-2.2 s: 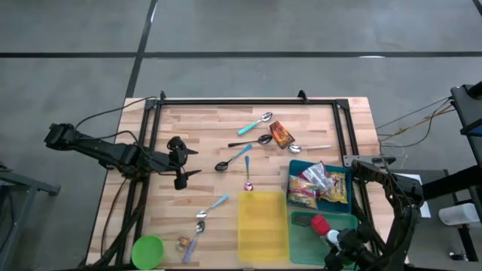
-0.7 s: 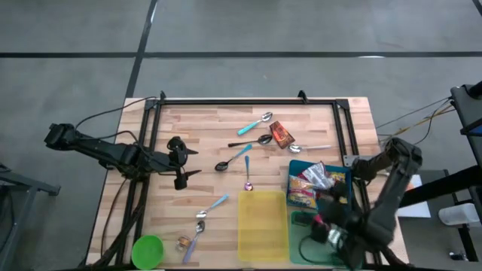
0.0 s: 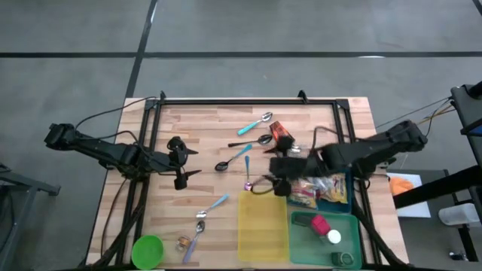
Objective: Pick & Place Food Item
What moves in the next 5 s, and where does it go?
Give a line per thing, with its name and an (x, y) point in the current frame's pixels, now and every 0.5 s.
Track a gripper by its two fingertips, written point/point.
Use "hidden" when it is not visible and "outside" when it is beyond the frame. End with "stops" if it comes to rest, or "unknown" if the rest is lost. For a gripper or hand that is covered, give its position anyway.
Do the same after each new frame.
robot's left gripper: (199, 153)/(201, 170) (199, 153)/(201, 170) (199, 153)/(201, 170) (199, 153)/(201, 170) (199, 153)/(201, 170) (198, 160)/(203, 173) (196, 179)/(199, 192) (189, 195)/(197, 208) (169, 232)/(181, 243) (172, 237)/(186, 248) (176, 237)/(190, 247)
robot's right gripper: (264, 175)/(265, 154) (265, 158)/(266, 138) (285, 156)/(285, 136) stops

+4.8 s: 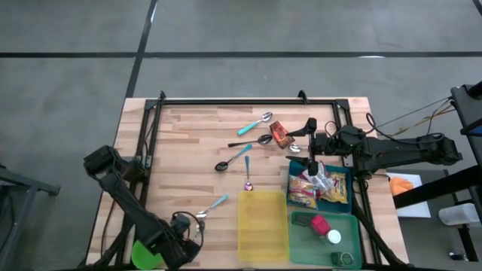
small brown spice jar: hidden hidden hidden hidden hidden hidden hidden (223, 220) (242, 228) (265, 238) (289, 249)
robot's left gripper: (176, 238)/(189, 247) (177, 237)/(191, 247) (179, 238)/(190, 246) (180, 239)/(188, 244) (181, 239)/(188, 244) (179, 237)/(187, 242) (188, 228)/(194, 234) (217, 215)/(221, 224) (252, 218)/(253, 230) (275, 234)/(273, 246) (295, 246)/(291, 257)

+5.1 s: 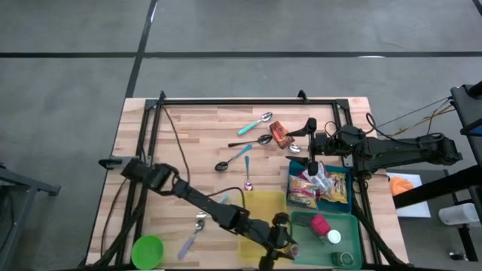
small brown spice jar: (294, 251) (296, 244) (298, 237) (299, 238) (300, 242) (301, 241) (300, 240) (300, 239) (303, 239) (306, 239) (307, 239)
robot's left gripper: (298, 246)/(294, 258) (302, 232)/(301, 243) (300, 232)/(299, 242) (301, 232)/(300, 243) (303, 237)/(302, 249) (304, 236)/(302, 248) (302, 235)/(301, 247) (302, 233)/(300, 249) (302, 233)/(301, 249) (299, 228)/(297, 245) (277, 210)/(275, 222)

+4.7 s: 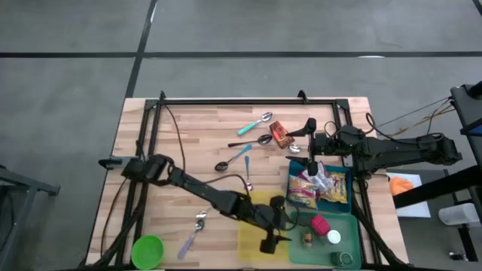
robot's left gripper: (295, 224)/(292, 240) (260, 199)/(258, 210) (231, 171)/(230, 181) (221, 163)/(219, 173) (210, 165)/(208, 174) (209, 165)/(207, 174) (209, 165)/(207, 175) (209, 165)/(207, 175) (209, 168)/(207, 177) (204, 173)/(201, 182) (203, 173)/(201, 182)
robot's right gripper: (286, 156)/(286, 136) (286, 157)/(285, 136) (286, 156)/(286, 136) (286, 156)/(286, 136) (286, 156)/(286, 136) (286, 156)/(286, 136) (286, 156)/(286, 136) (286, 156)/(286, 136) (286, 156)/(286, 136) (286, 155)/(286, 135) (280, 145)/(287, 130)

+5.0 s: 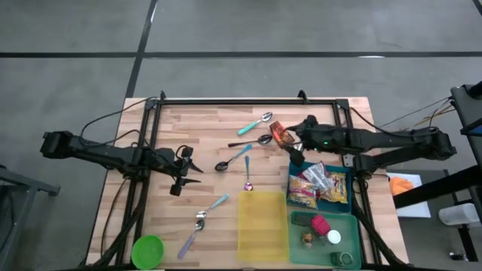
robot's right gripper: (280, 145)/(287, 130) (269, 135)/(281, 121) (278, 140)/(292, 129) (277, 146)/(289, 134) (277, 146)/(288, 135) (278, 146)/(289, 135) (277, 147)/(289, 137) (276, 149)/(286, 140) (275, 148)/(281, 143) (276, 148)/(279, 145) (277, 147)/(277, 147)

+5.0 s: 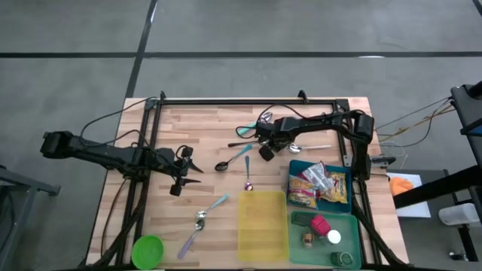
robot's right gripper: (277, 147)/(277, 147) (284, 154)/(284, 154) (283, 155)/(283, 155) (283, 154)/(283, 154) (282, 155)/(283, 154) (278, 155)/(282, 150) (272, 146)/(279, 139) (272, 147)/(279, 140) (274, 147)/(281, 140) (277, 145)/(279, 143) (278, 144)/(278, 144)

